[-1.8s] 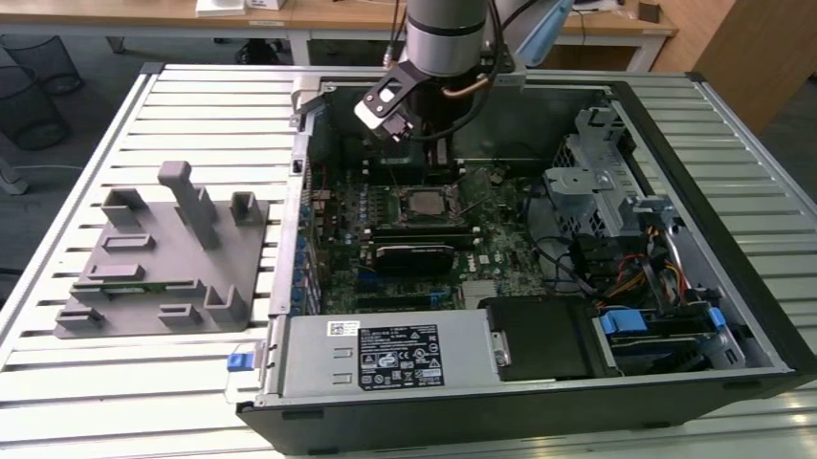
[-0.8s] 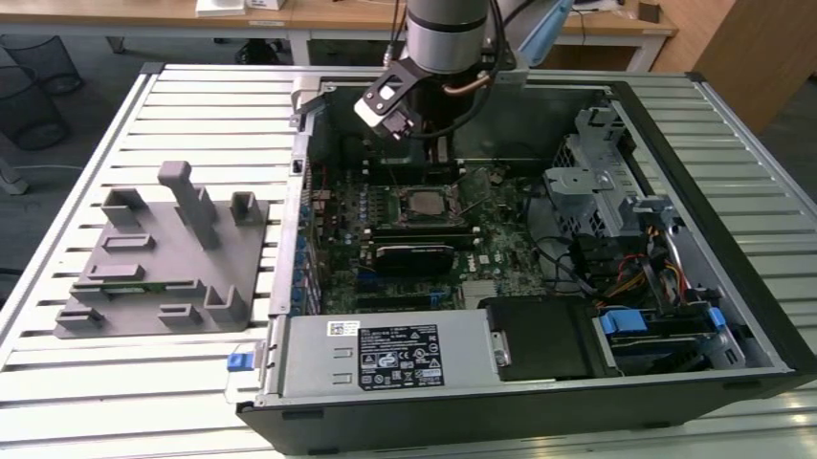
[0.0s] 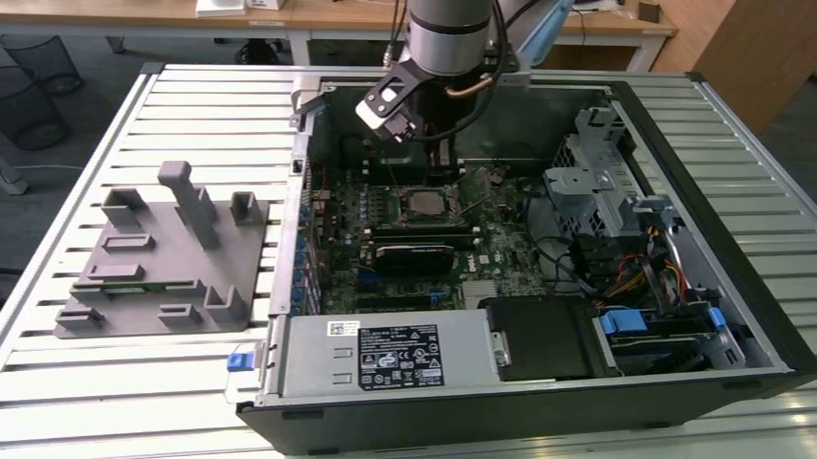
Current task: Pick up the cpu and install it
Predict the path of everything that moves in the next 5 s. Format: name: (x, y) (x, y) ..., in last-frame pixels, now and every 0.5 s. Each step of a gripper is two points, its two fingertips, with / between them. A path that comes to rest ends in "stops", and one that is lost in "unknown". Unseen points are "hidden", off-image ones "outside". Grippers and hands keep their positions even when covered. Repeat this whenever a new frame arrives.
gripper: (433, 189)/(433, 189) (434, 185)/(434, 184) (436, 178)/(436, 177) (447, 177)/(447, 177) (451, 176)/(451, 176) (455, 175)/(455, 175) (465, 175)/(465, 174) (473, 175)/(472, 175) (478, 177)/(478, 177) (481, 179)/(481, 179) (486, 179)/(486, 179)

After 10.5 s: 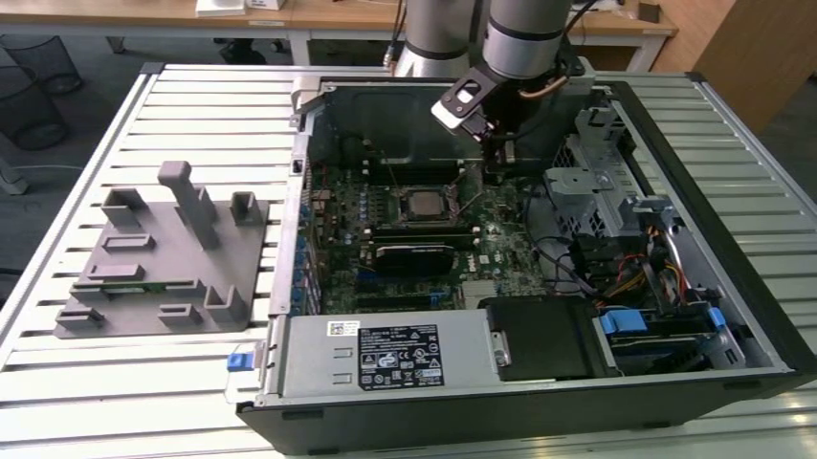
metal CPU socket retention bracket: (466, 186) (464, 185) (462, 185) (458, 184) (455, 184) (452, 184) (448, 184) (442, 189) (437, 194) (431, 200) (428, 203)
gripper: (485, 186)/(485, 185) (483, 186)/(483, 186) (480, 187)/(480, 186) (475, 187)/(475, 187) (470, 187)/(470, 187) (465, 188)/(465, 187) (459, 188)/(459, 188) (453, 188)/(453, 188) (445, 189)/(445, 189) (436, 190)/(436, 190) (433, 191)/(433, 191)

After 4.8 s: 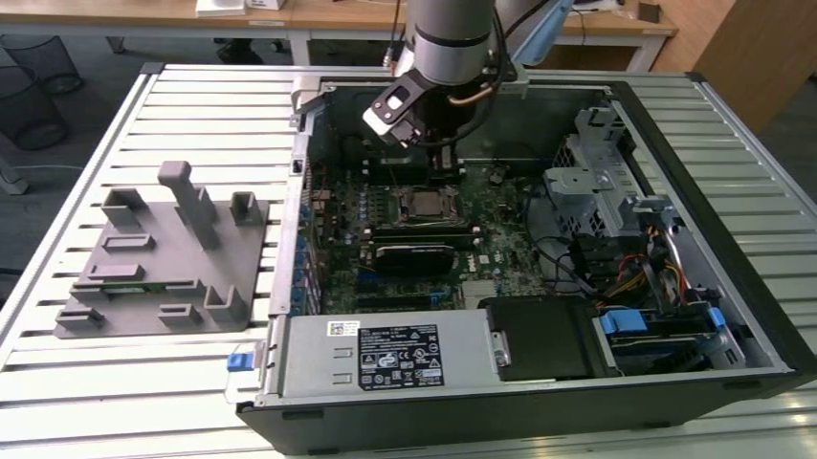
gripper: (434, 191)/(434, 190) (433, 191)/(433, 191) (431, 191)/(431, 191) (427, 192)/(427, 192) (422, 194)/(422, 194) (417, 197)/(417, 196) (414, 199)/(414, 198) (413, 201)/(413, 200) stops

